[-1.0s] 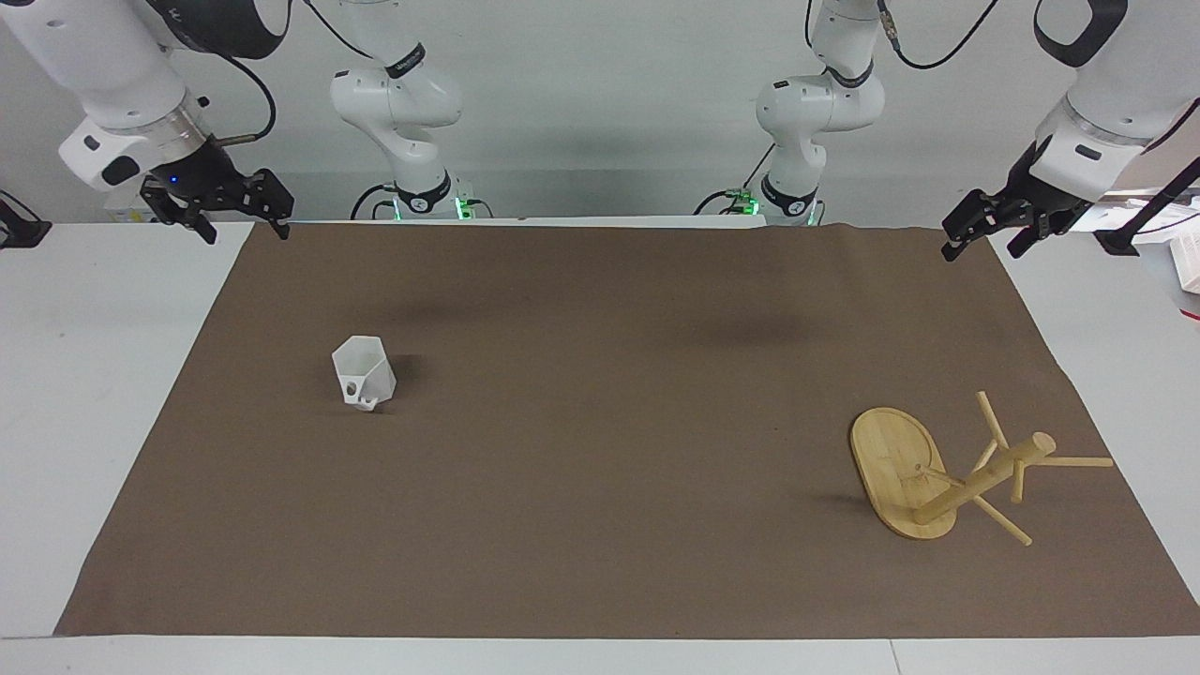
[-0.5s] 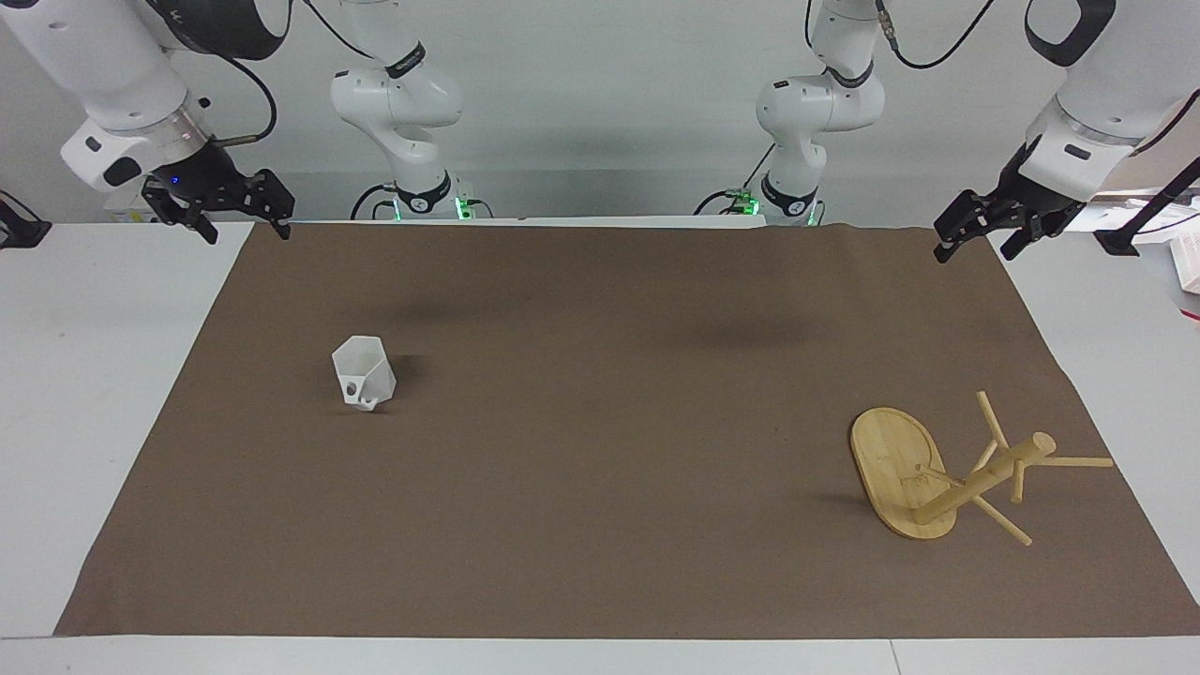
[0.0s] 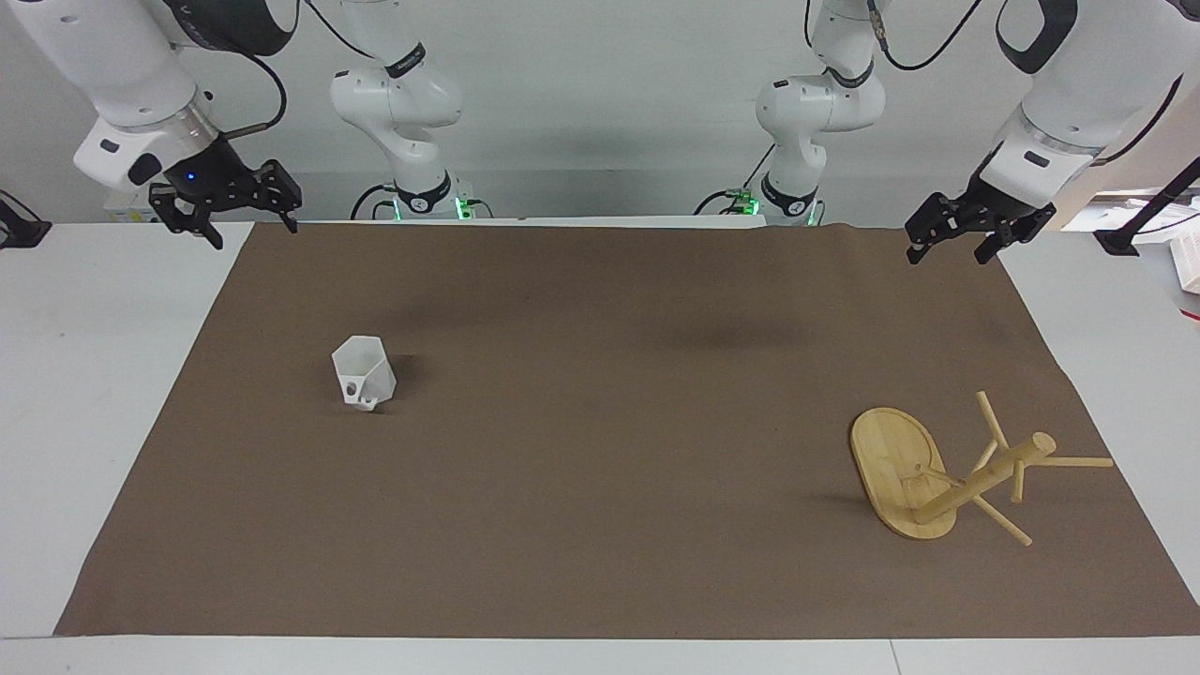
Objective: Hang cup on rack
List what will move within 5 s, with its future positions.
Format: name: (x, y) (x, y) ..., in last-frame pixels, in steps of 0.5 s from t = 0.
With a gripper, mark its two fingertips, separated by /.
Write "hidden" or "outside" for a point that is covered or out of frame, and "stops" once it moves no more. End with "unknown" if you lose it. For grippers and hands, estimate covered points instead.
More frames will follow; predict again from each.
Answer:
white faceted cup: (364, 373) (364, 373) (364, 373) (364, 373) (364, 373) (364, 373) (364, 373) (366, 371) (369, 368) (419, 369) (529, 369)
robot's left gripper: (917, 258)/(980, 256) (923, 269)/(988, 268) (897, 273)/(961, 273) (885, 270)/(949, 270) (895, 270)/(959, 270) (894, 270)/(958, 270) (893, 271)/(956, 270) (892, 271)/(955, 270) (891, 271)/(955, 271) (890, 272)/(954, 273) (769, 274)/(834, 277)
robot's right gripper: (222, 244)/(291, 229) (202, 306)/(252, 259) (251, 365)/(274, 316) (312, 389)/(329, 344) (335, 393)/(349, 349) (350, 395)/(361, 351) (361, 395)/(370, 351) (371, 394)/(379, 350) (389, 390)/(393, 354) (428, 394)/(431, 357) (546, 399)/(550, 357)

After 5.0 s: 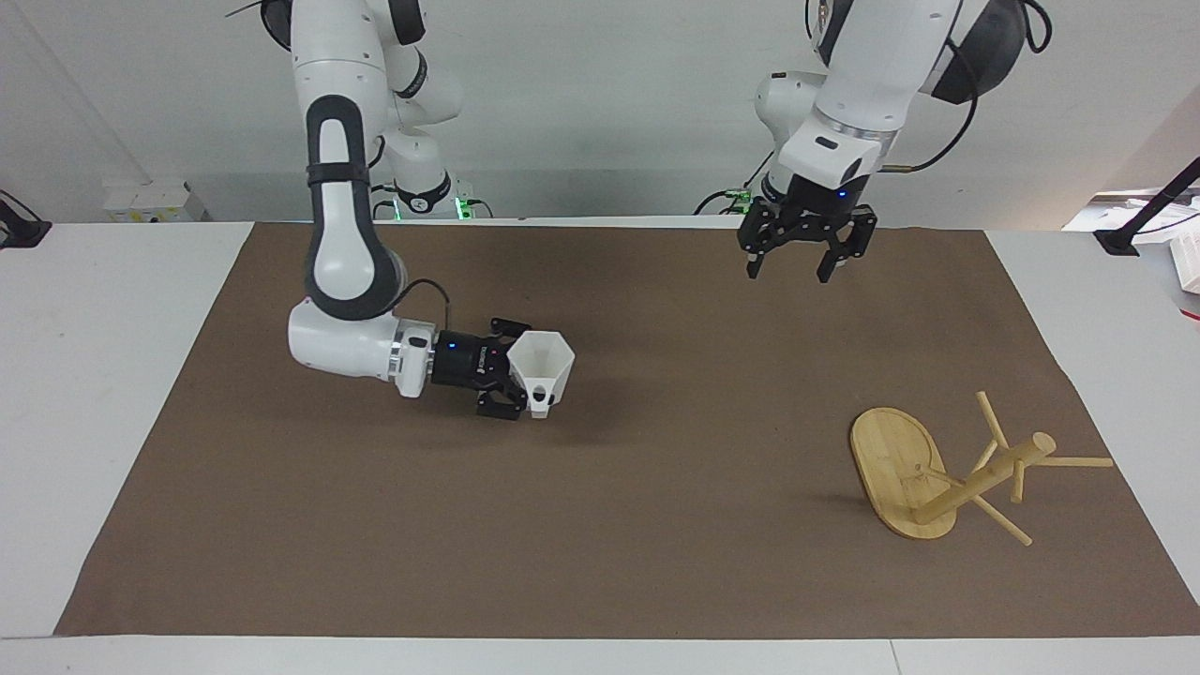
white faceted cup: (540, 369) (620, 337) (624, 337) (624, 338) (621, 344) (628, 351) (678, 400) (782, 444) (839, 454) (880, 458) (901, 463)
robot's left gripper: (756, 275)/(821, 278) (687, 321)/(746, 316) (656, 317)/(712, 313) (637, 331)/(671, 326) (641, 337)/(644, 337) (649, 342)/(652, 342) (700, 395)/(702, 394) (799, 436)/(800, 436) (849, 434)/(849, 434) (882, 438)/(882, 437) (900, 439)/(900, 438)
robot's right gripper: (557, 398)/(561, 355) (633, 365)/(637, 325) (633, 366)/(637, 325) (632, 366)/(636, 325) (628, 371)/(634, 331) (620, 377)/(628, 326) (534, 381)/(540, 329) (393, 373)/(406, 320) (296, 345)/(339, 298) (231, 290)/(293, 267) (229, 242)/(293, 244)

